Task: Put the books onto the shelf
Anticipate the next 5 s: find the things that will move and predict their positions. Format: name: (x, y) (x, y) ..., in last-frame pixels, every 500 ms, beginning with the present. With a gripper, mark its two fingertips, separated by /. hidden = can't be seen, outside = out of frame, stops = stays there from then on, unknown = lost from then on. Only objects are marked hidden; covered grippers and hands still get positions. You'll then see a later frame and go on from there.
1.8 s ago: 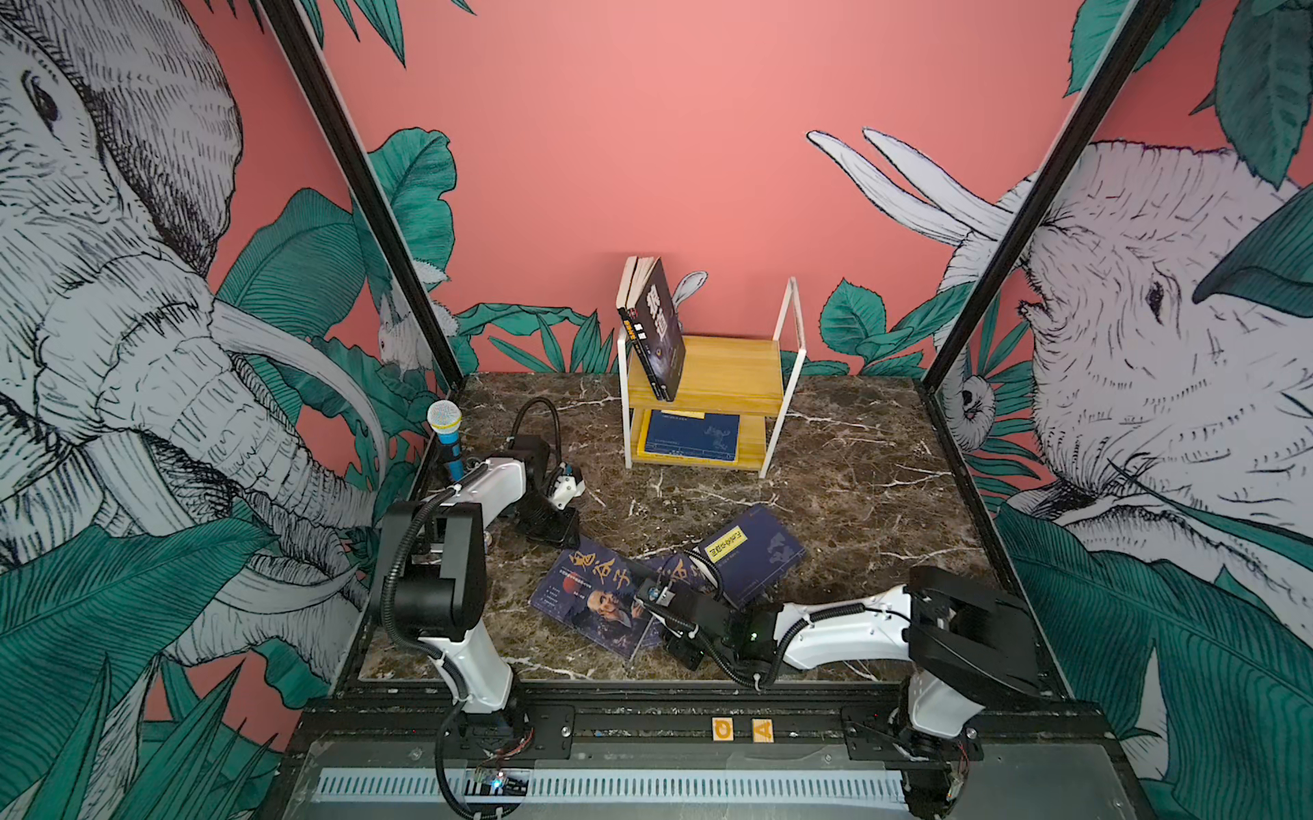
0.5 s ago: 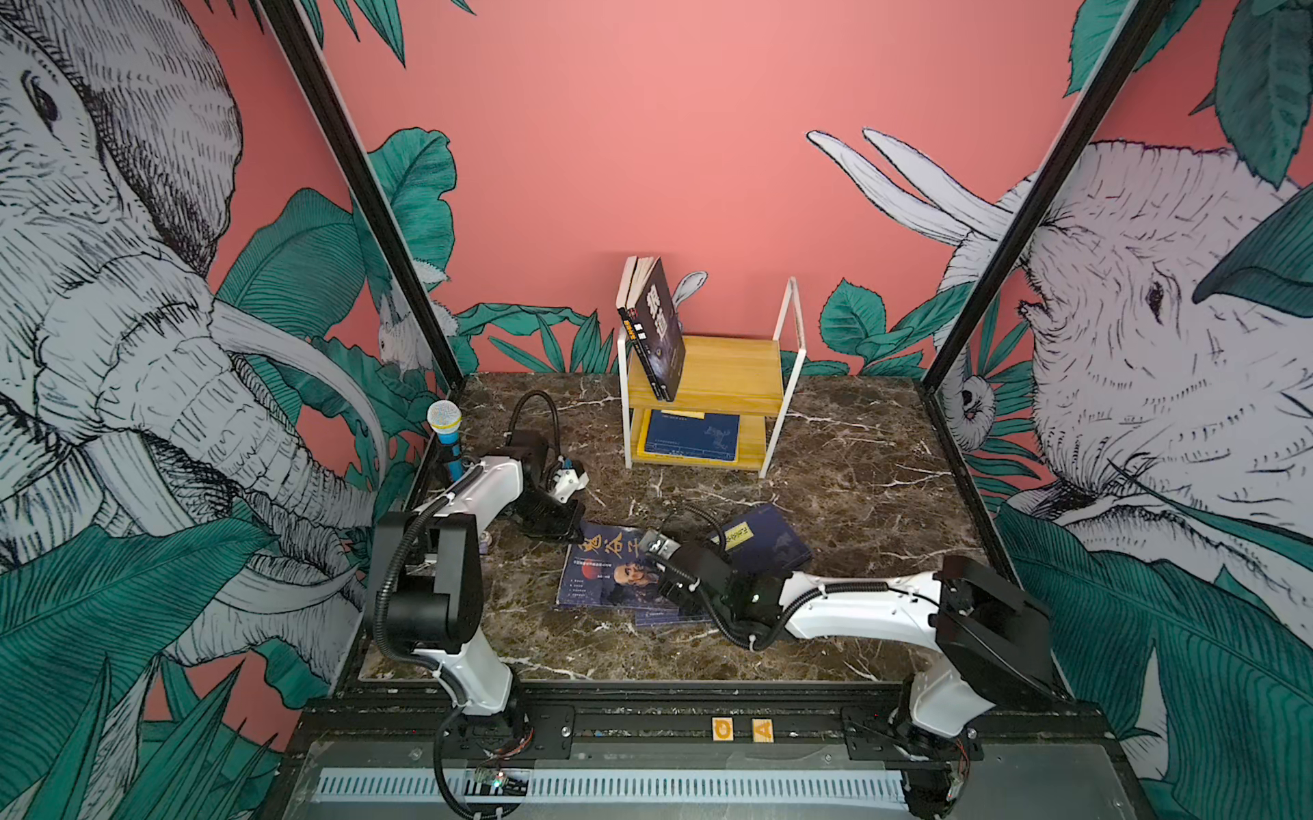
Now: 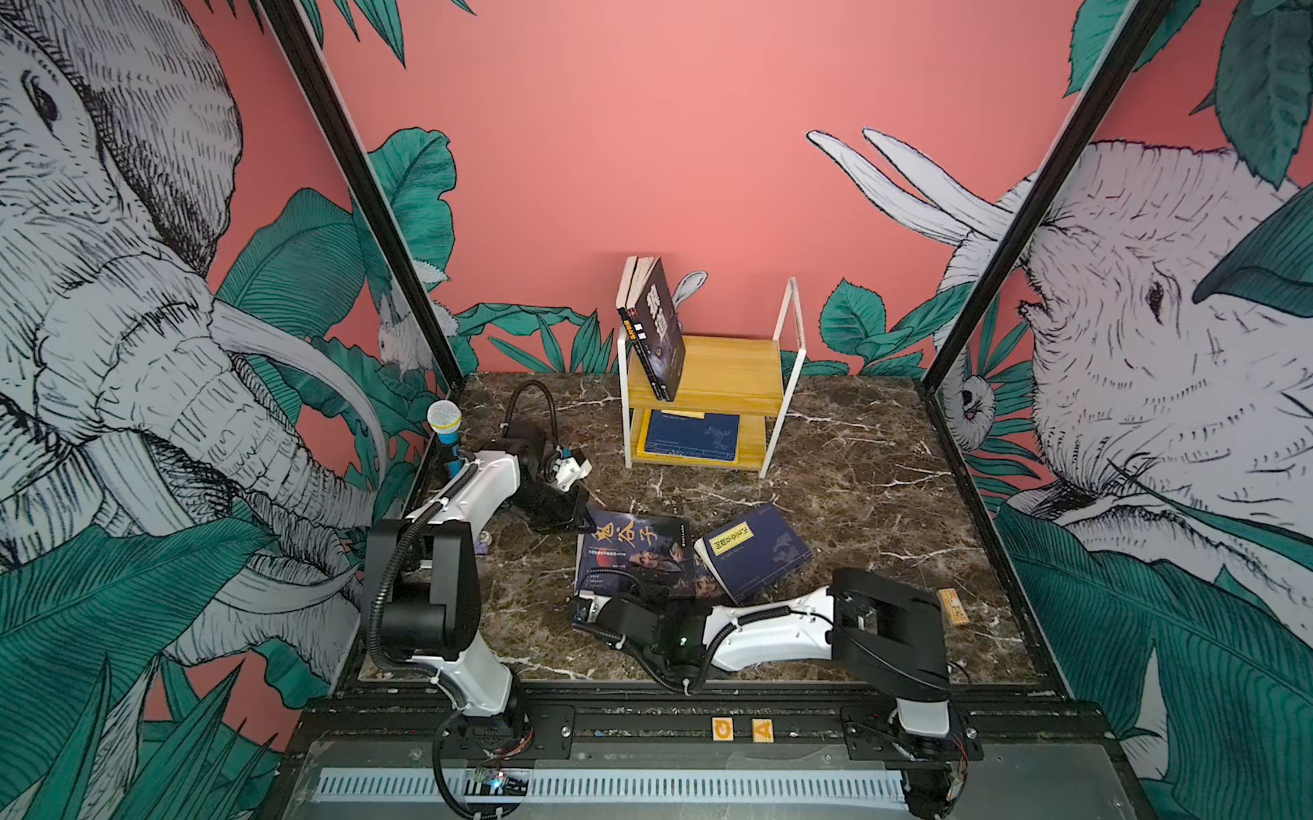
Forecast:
purple book with portrait cover: (632, 553) (633, 549) (635, 542) (627, 522) (621, 511) (623, 510) (632, 504) (640, 498) (669, 445) (699, 391) (724, 338)
left gripper: (597, 525)/(587, 531) (598, 520)/(588, 528) (597, 501)/(589, 512) (596, 490)/(591, 506) (596, 489)/(591, 504) (595, 487)/(588, 500) (595, 486)/(588, 499) (595, 484)/(587, 498) (587, 480)/(577, 506) (579, 476)/(566, 514) (572, 480)/(558, 529)
right gripper: (622, 582)/(630, 594) (620, 572)/(627, 587) (626, 570)/(632, 585) (625, 556)/(630, 572) (615, 542)/(622, 560) (615, 535)/(623, 553) (629, 526)/(637, 542) (642, 517)/(650, 531) (669, 464)/(678, 472) (695, 411)/(706, 414) (720, 357)/(732, 355)

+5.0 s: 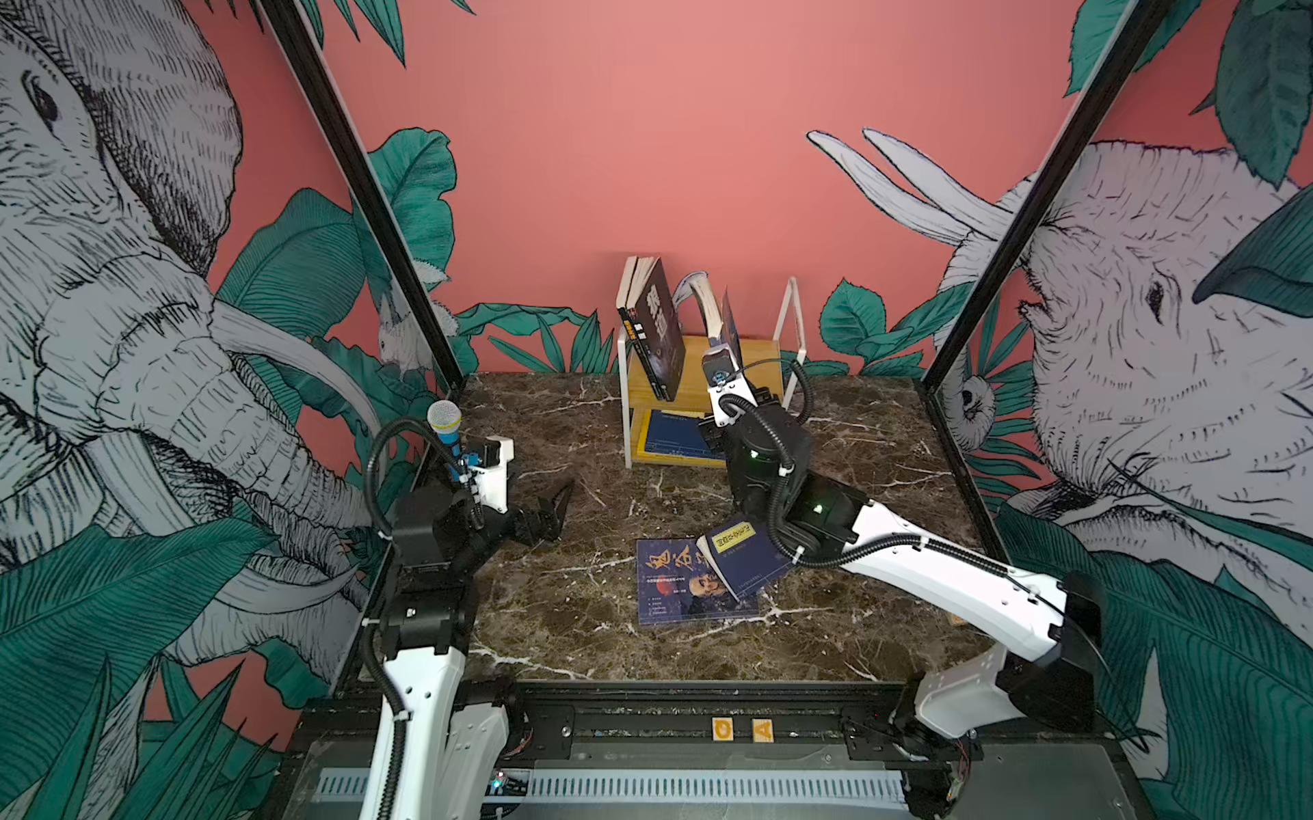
purple book with portrait cover: (724, 338) (736, 299) (720, 302) (707, 306) (704, 310) (697, 311) (682, 319) (671, 325) stops
left gripper: (572, 480)/(558, 529) (572, 488)/(560, 539) (579, 493)/(565, 546) stops
right gripper: (720, 357)/(732, 355) (730, 320)/(743, 320) (714, 324)/(726, 324) (701, 328)/(714, 328) (697, 331)/(710, 331) (693, 335)/(705, 335) (680, 350)/(694, 348) (671, 373)/(687, 370) (675, 401)/(694, 397) (697, 379)/(708, 377) (698, 371)/(707, 369)

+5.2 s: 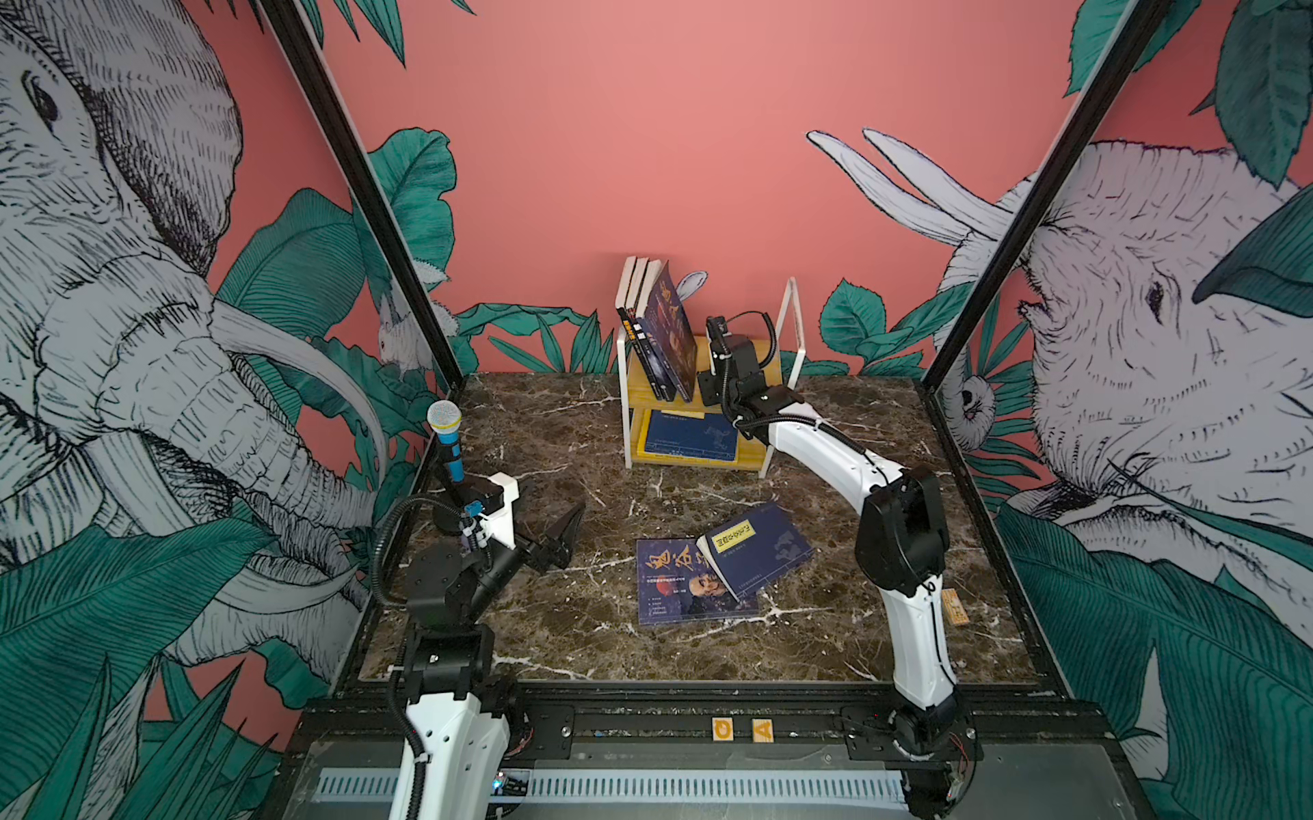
left gripper: (585, 502)/(568, 553) (585, 502)/(568, 553) (585, 504)/(568, 555) (585, 504)/(568, 556) (586, 504)/(570, 556) (610, 493)/(590, 533) (655, 506)/(633, 531) (690, 531)/(668, 549) (707, 538)/(688, 553) (723, 536)/(706, 549) (730, 535)/(714, 547)
right gripper: (697, 369)/(706, 367) (689, 367)/(697, 365) (684, 367)/(692, 365) (680, 368)/(689, 366) (702, 378)/(712, 376) (754, 445)/(765, 440) (803, 513)/(813, 507) (811, 535)/(818, 528) (804, 537)/(810, 531) (801, 538)/(807, 531) (794, 545)/(800, 535)

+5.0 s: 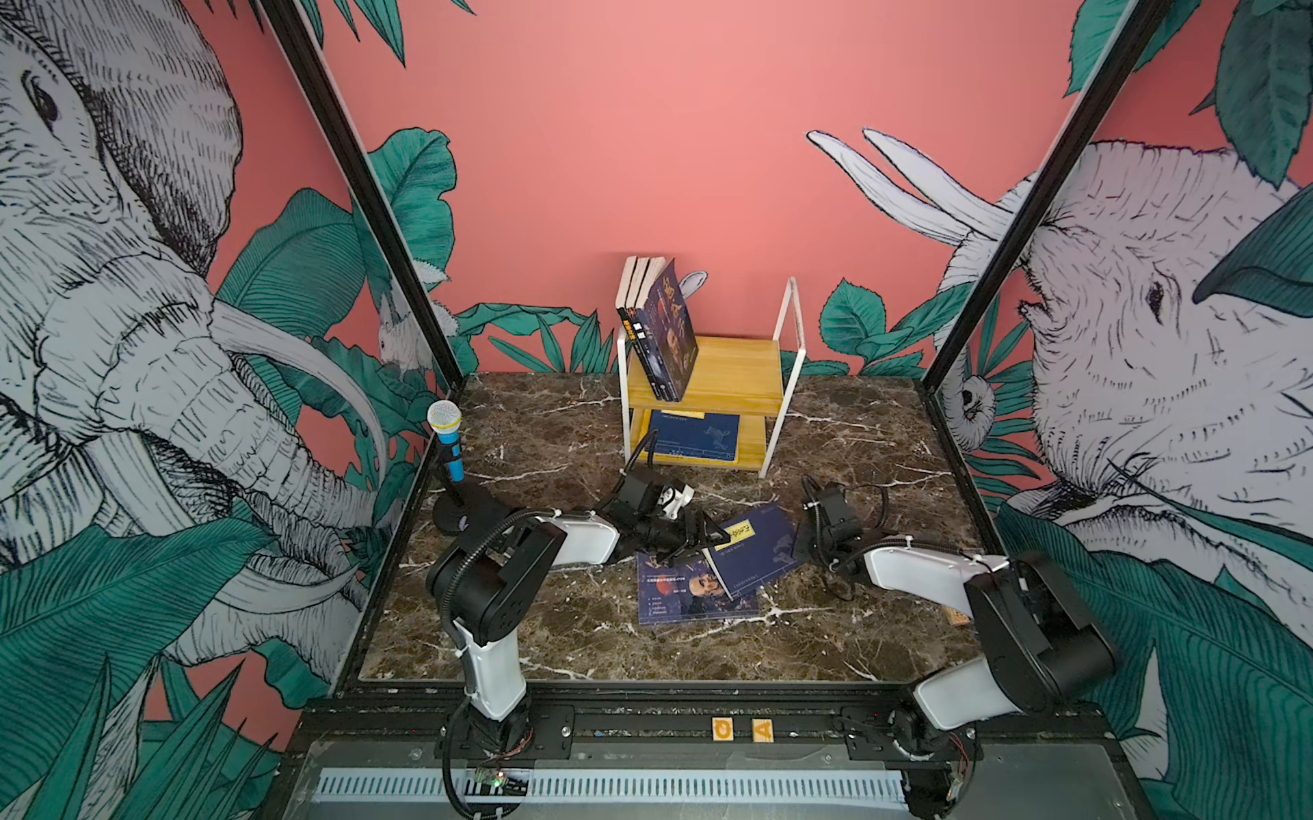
dark blue book with yellow label: (751, 551) (747, 547) (730, 529) (706, 502) (706, 503) (706, 504) (706, 504) (702, 502) (697, 476) (695, 451) (693, 441)
left gripper: (730, 535)/(714, 547) (726, 535)/(710, 545) (712, 523)/(697, 531) (683, 498)/(671, 506) (681, 499)/(669, 506) (679, 500)/(667, 506) (679, 500)/(667, 508) (671, 496)/(659, 506) (611, 471)/(587, 504) (587, 463)/(566, 500) (593, 465)/(570, 502)
right gripper: (794, 545)/(800, 535) (786, 553)/(792, 541) (782, 556)/(788, 541) (757, 550)/(770, 539) (730, 536)/(744, 537) (704, 521)/(718, 535) (702, 523)/(712, 535) (697, 519)/(706, 531) (691, 492)/(697, 504) (687, 463)/(693, 476) (687, 449)/(693, 461)

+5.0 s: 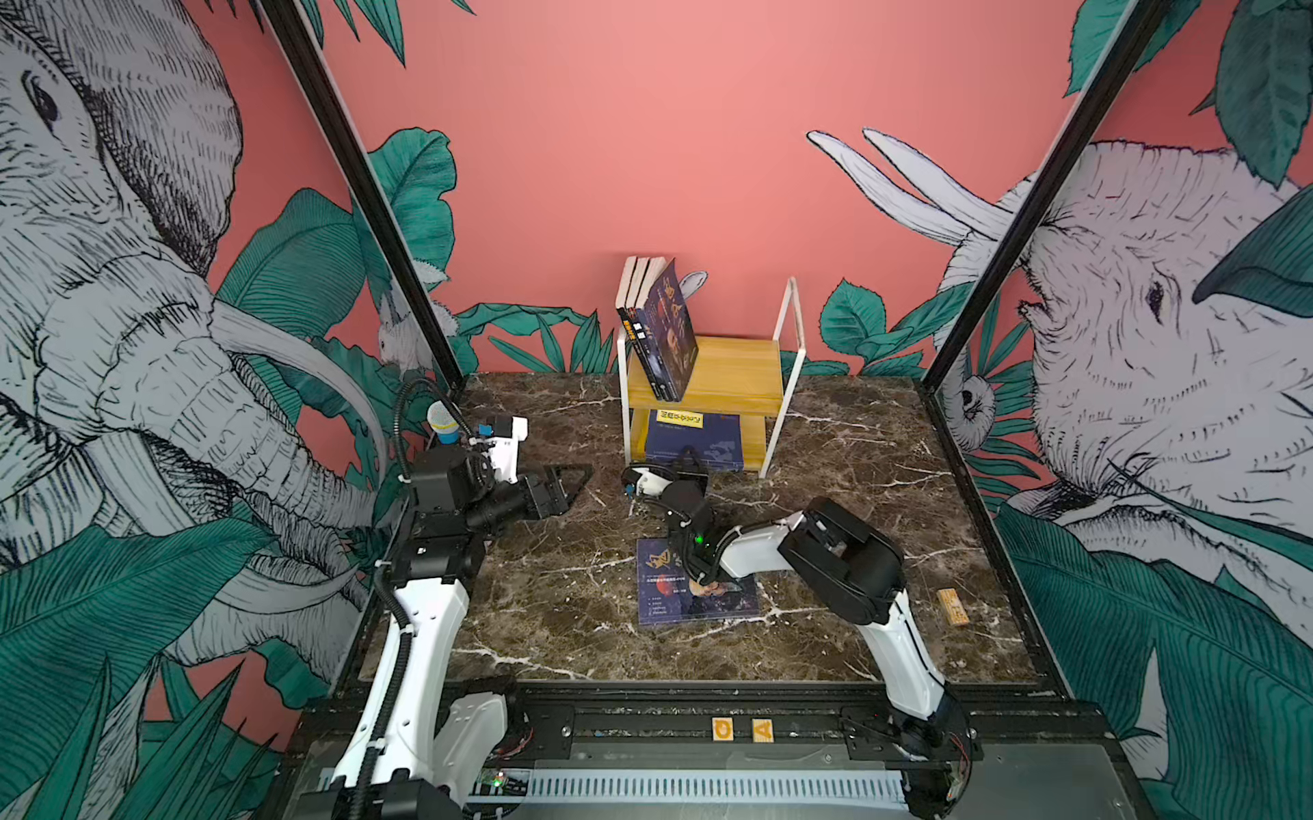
right gripper: (687, 449)/(693, 461) (689, 463)/(697, 471) (694, 456)/(702, 466) (700, 444)/(708, 454) (705, 439)/(713, 449) (706, 430)/(714, 441) stops

